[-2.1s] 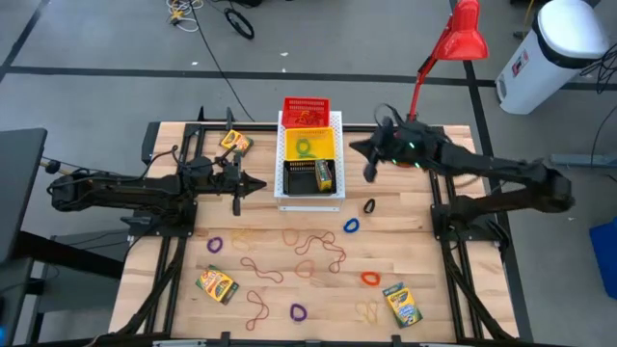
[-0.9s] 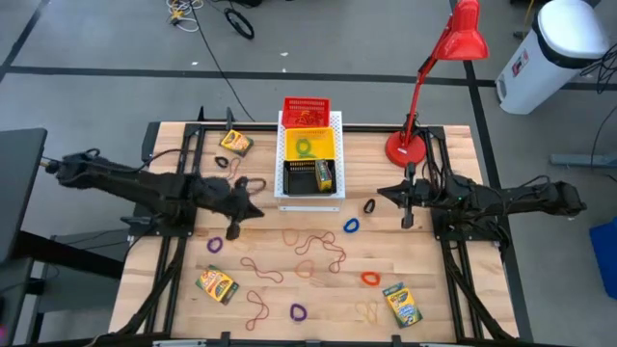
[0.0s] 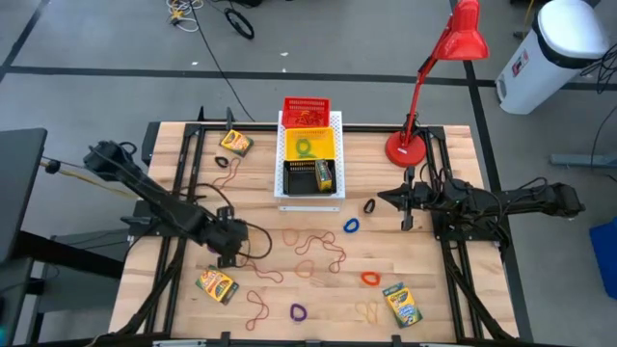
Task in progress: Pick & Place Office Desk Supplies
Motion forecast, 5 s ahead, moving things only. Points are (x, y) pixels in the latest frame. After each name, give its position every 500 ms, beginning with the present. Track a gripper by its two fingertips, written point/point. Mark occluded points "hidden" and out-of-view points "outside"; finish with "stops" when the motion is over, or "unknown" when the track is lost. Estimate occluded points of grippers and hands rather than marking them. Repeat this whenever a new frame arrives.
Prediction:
robot's left gripper: (241, 234)/(242, 245) (237, 228)/(237, 242) (236, 238)/(236, 239) (243, 207)/(243, 207) (279, 147)/(279, 147) (303, 134)/(303, 134) (300, 135)/(302, 141) (283, 157)/(283, 160) (275, 177)/(275, 178) (261, 181)/(261, 182) (260, 182)/(260, 183)

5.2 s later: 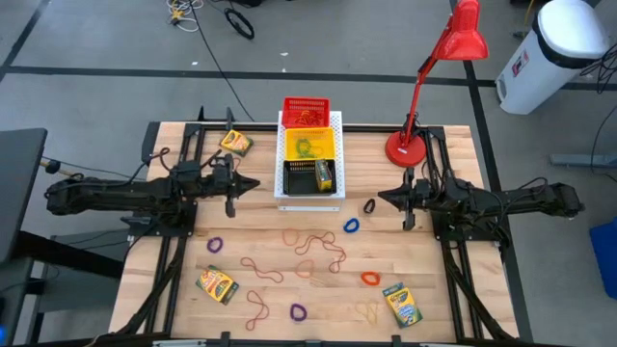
robot's left gripper: (260, 182)/(260, 183) (260, 179)/(260, 180) (260, 178)/(260, 179) (259, 175)/(260, 176) (251, 152)/(251, 152) (244, 137)/(244, 138) (246, 145)/(246, 145) (246, 138)/(246, 138) stops
robot's right gripper: (377, 195)/(377, 195) (374, 209)/(374, 208) (368, 215)/(371, 208) (369, 210)/(374, 199) (370, 185)/(370, 184) (367, 149)/(367, 149) (345, 130)/(345, 130) (316, 141)/(317, 140) (310, 150)/(313, 146) stops

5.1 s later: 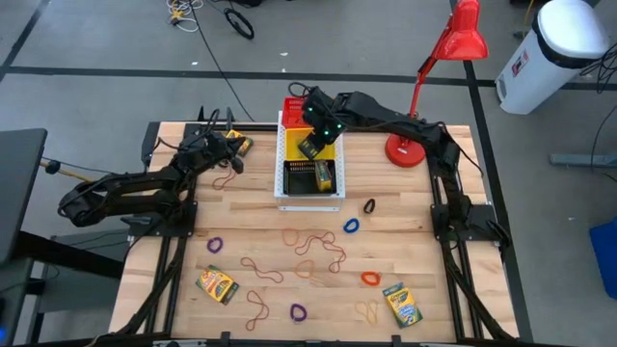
robot's right gripper: (311, 147)/(315, 143) (308, 149)/(313, 146) (310, 150)/(317, 145) (310, 150)/(314, 148) (311, 146)/(311, 146) (299, 120)/(300, 120) (307, 104)/(308, 103) (305, 108)/(310, 105) (314, 98)/(315, 98) (319, 138)/(319, 138) (321, 169)/(321, 169)

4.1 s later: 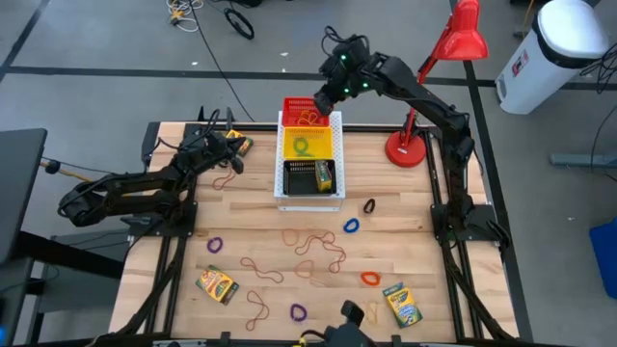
robot's right gripper: (315, 98)/(315, 97) (320, 144)/(320, 143) (322, 177)/(322, 177) (345, 218)/(345, 218) (370, 214)/(374, 212) (372, 206)/(378, 205) (372, 198)/(372, 198) (374, 157)/(374, 156) (334, 140)/(334, 140) (354, 144)/(354, 144) (379, 195)/(379, 195)

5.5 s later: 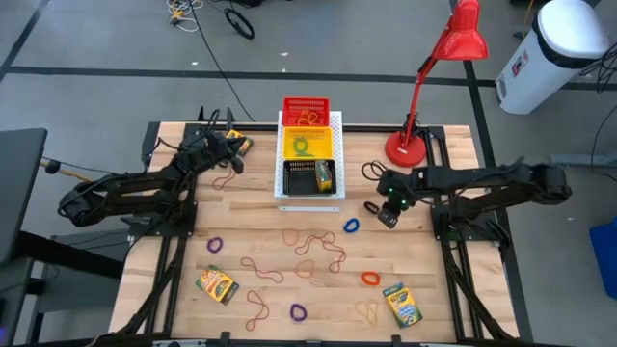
black hair tie: (371, 207) (371, 207) (371, 207) (371, 207) hidden hidden hidden (318, 136) (312, 139) (307, 142) (305, 144)
robot's right gripper: (382, 213)/(385, 207) (374, 213)/(380, 203) (366, 211)/(372, 204) (369, 216)/(373, 209) (367, 214)/(368, 213) (367, 181)/(369, 180) (349, 146)/(351, 145) (316, 135)/(317, 134) (302, 131)/(303, 129) (303, 132)/(305, 127) (321, 137)/(321, 137)

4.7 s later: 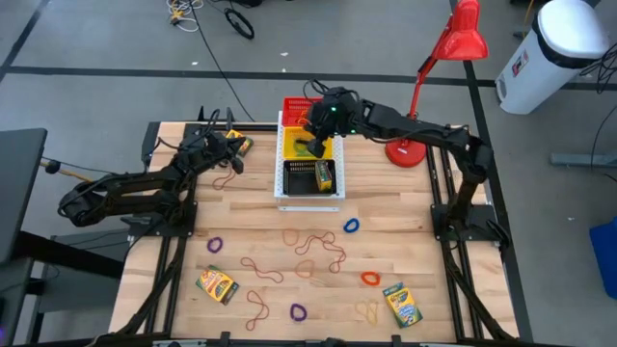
robot's left gripper: (245, 138)/(245, 138) (245, 138)/(245, 138) (243, 132)/(244, 132) (247, 133)/(247, 134) (263, 142)/(263, 142) (230, 168)/(232, 170) (221, 159)/(230, 163) (224, 161)/(231, 165) (226, 165)/(231, 168) (223, 165)/(224, 166) (247, 143)/(247, 143)
robot's right gripper: (304, 129)/(305, 128) (336, 149)/(336, 149) (356, 173)/(356, 173) (360, 178)/(360, 178) (366, 184)/(366, 184) (372, 171)/(372, 171) stops

